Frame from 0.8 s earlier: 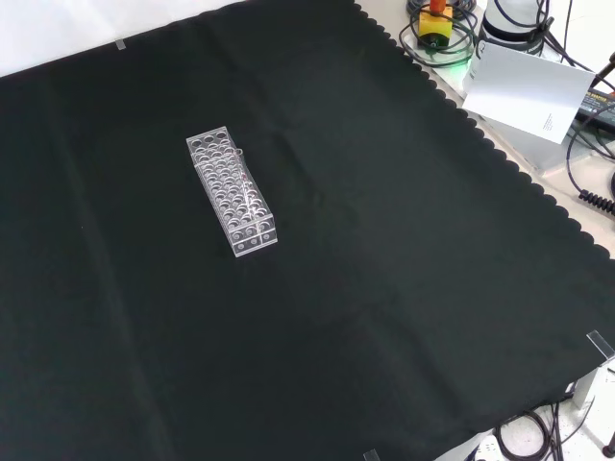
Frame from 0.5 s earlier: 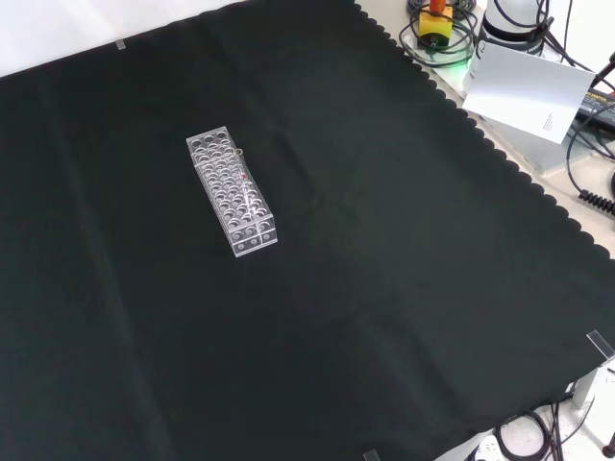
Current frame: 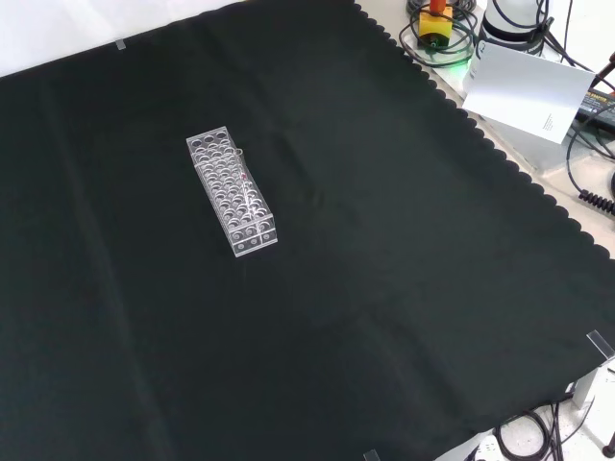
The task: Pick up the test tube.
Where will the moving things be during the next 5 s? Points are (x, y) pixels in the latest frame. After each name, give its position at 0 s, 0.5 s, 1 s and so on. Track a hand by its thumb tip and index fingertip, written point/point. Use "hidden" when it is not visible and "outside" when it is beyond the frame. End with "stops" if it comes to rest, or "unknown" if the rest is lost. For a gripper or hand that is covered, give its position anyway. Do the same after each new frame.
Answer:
white and black robot hand: outside outside outside (292, 39)/(202, 17) (278, 79)/(191, 71) (270, 112)/(188, 114) (275, 133)/(199, 139) (279, 147)/(210, 154) (277, 150)/(217, 157) (272, 156)/(219, 161) (266, 159)/(223, 162)

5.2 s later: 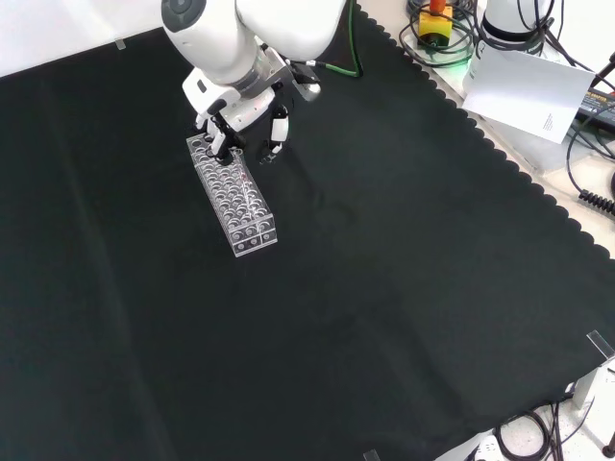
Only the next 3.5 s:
clear glass test tube: (244, 182) (244, 184) (243, 185) (243, 185) (245, 184) (244, 179) (239, 164) (228, 138)
white and black robot hand: (263, 159)/(226, 161) (260, 161)/(220, 165) (258, 163)/(214, 169) (256, 166)/(214, 171) (255, 165)/(228, 167) (252, 161)/(231, 158) (248, 145)/(227, 142) (240, 120)/(218, 114)

